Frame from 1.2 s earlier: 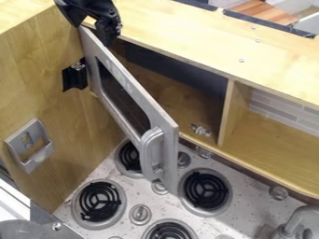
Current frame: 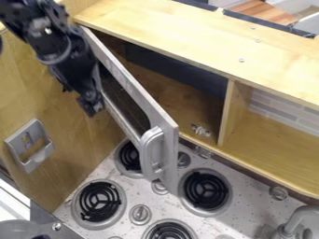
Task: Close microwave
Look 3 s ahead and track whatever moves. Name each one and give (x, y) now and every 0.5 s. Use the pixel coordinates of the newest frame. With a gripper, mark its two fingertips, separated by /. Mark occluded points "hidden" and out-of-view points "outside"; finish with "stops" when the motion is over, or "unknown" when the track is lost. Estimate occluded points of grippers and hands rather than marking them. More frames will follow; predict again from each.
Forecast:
gray microwave door: (131, 108) (134, 106) (142, 100) (152, 90) (154, 87) stops
black robot gripper: (65, 91)/(91, 116) (92, 92)/(115, 113) (110, 79)/(135, 97) (122, 70)/(149, 86) (126, 71)/(154, 85) (128, 71)/(156, 85) (110, 61)/(139, 75)

